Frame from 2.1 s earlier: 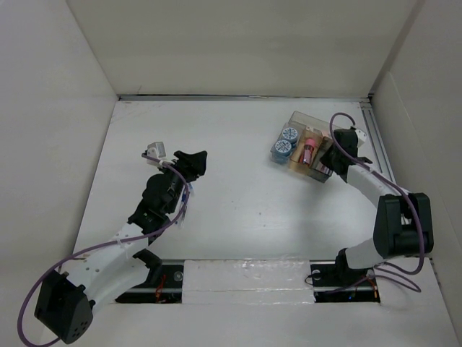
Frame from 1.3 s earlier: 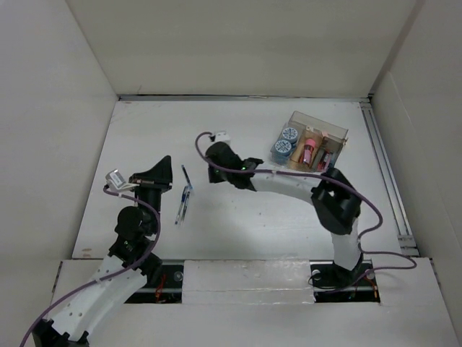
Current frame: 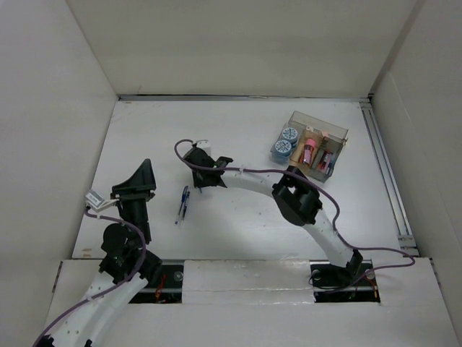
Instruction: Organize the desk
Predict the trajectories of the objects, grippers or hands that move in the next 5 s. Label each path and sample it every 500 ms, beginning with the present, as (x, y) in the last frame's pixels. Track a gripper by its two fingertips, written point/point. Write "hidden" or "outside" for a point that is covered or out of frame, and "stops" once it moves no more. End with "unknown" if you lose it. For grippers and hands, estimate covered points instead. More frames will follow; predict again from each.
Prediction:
blue pen: (197, 179) (259, 145) (320, 155) (318, 158) hidden (318, 158) (318, 158) (318, 158) (318, 158) hidden (318, 158)
dark pen with clear barrel: (186, 206) (186, 206) (186, 206) (186, 206) (186, 206) (186, 206) (186, 206) (192, 204) (219, 193) (281, 154) (325, 155)
robot's left gripper: (144, 164)/(147, 159) (168, 161)/(177, 155) (192, 163)/(202, 158) (193, 162)/(203, 158) (182, 155)/(185, 154) (156, 161)/(162, 155) (154, 162)/(160, 155) (153, 162)/(159, 155) (155, 162)/(162, 155) (167, 161)/(175, 155) (174, 161)/(183, 155)
robot's right gripper: (200, 182)/(200, 182) (262, 143)/(262, 143) (327, 149)/(327, 149) (324, 148)/(332, 155) (246, 164)/(246, 164) (191, 198)/(200, 195) (183, 206)/(190, 203) (192, 203)/(193, 202) (211, 201)/(211, 201) (283, 153)/(283, 153) (334, 147)/(334, 147)

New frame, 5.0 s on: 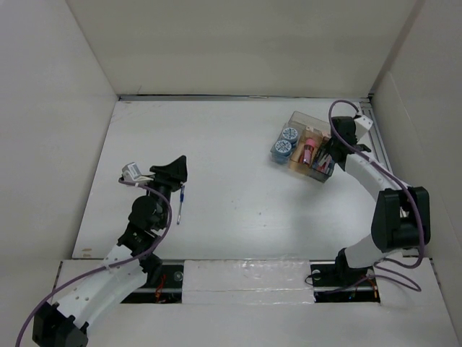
white pen with blue cap: (180, 205) (180, 205) (180, 205) (182, 204) (195, 202) (247, 193) (309, 158) (326, 158) (328, 161) stops
robot's left gripper: (174, 161)/(183, 155) (173, 161)/(182, 155) (161, 160)/(167, 154) (139, 166)/(143, 158) (135, 168)/(139, 159) (150, 163)/(157, 155) (195, 159)/(207, 155) (197, 158)/(209, 155) (196, 158)/(208, 154) (188, 155)/(201, 151) (180, 158)/(192, 151)
robot's right gripper: (334, 147)/(334, 147) (322, 144)/(330, 149) (220, 176)/(222, 176) (179, 194)/(190, 191) (189, 196)/(190, 195) (238, 186)/(240, 186) (322, 144)/(323, 145) (335, 147)/(336, 148) (321, 137)/(330, 144) (248, 161)/(248, 161) (230, 191)/(242, 185)

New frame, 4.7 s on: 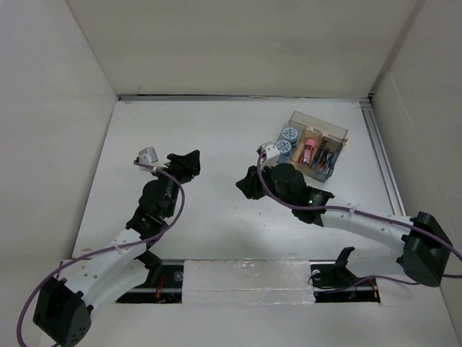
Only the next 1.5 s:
robot's right gripper: (236, 183)/(242, 180) (228, 192)/(240, 185) (227, 198)/(239, 192) unknown

